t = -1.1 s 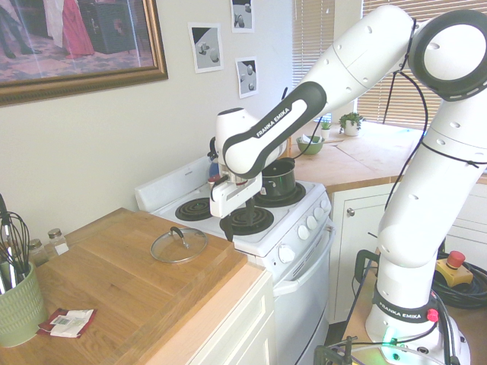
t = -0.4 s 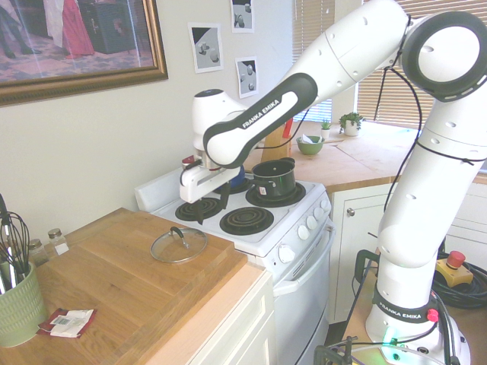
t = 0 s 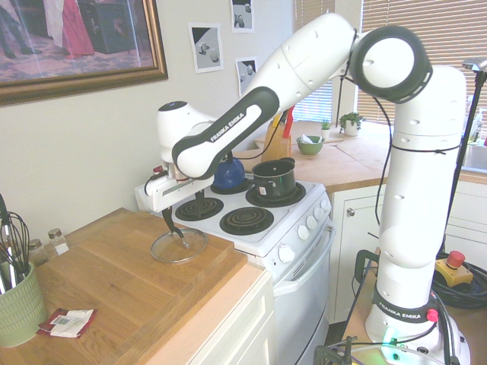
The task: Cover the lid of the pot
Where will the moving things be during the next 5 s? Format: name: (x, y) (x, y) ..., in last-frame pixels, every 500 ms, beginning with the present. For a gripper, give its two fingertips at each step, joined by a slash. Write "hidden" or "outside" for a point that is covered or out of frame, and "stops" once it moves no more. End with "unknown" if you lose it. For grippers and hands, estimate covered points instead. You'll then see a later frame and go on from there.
glass pot lid: (179, 245) (179, 245) (179, 245) (179, 245) (177, 236) (188, 195) (230, 146) (262, 145) (275, 154) (275, 162) (272, 166)
robot gripper: (173, 234)/(199, 217) (169, 242)/(195, 227) (172, 241)/(190, 231) (175, 240)/(186, 234) (173, 231)/(180, 228) (182, 190)/(190, 188) (224, 139)/(231, 137) (258, 139)/(264, 137) (271, 148)/(277, 146) (271, 156)/(277, 155) (268, 160)/(273, 159)

